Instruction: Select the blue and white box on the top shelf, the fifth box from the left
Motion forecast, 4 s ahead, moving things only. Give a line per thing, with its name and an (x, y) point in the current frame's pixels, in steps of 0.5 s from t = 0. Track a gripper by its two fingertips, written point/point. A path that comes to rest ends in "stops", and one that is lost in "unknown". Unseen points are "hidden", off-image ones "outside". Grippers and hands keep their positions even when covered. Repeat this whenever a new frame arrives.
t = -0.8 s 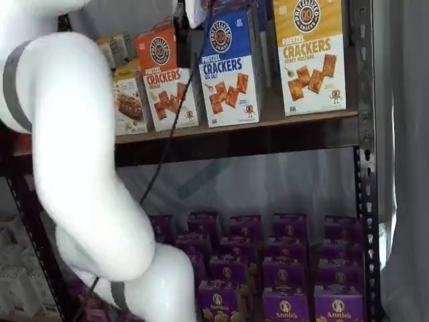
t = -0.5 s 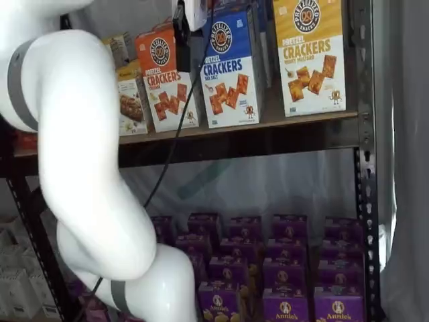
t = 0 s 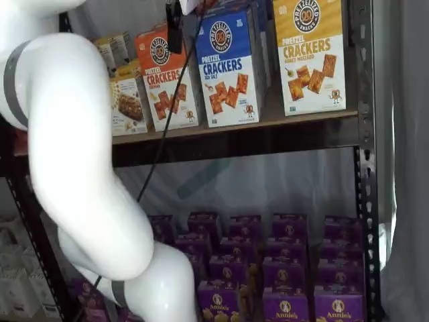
robot gripper: (174, 52)/(181, 50) (186, 31)/(192, 29) (202, 23)/(206, 21) (210, 33)/(214, 29) (214, 37)/(218, 32) (217, 43)/(220, 37) (217, 49)/(221, 43) stops

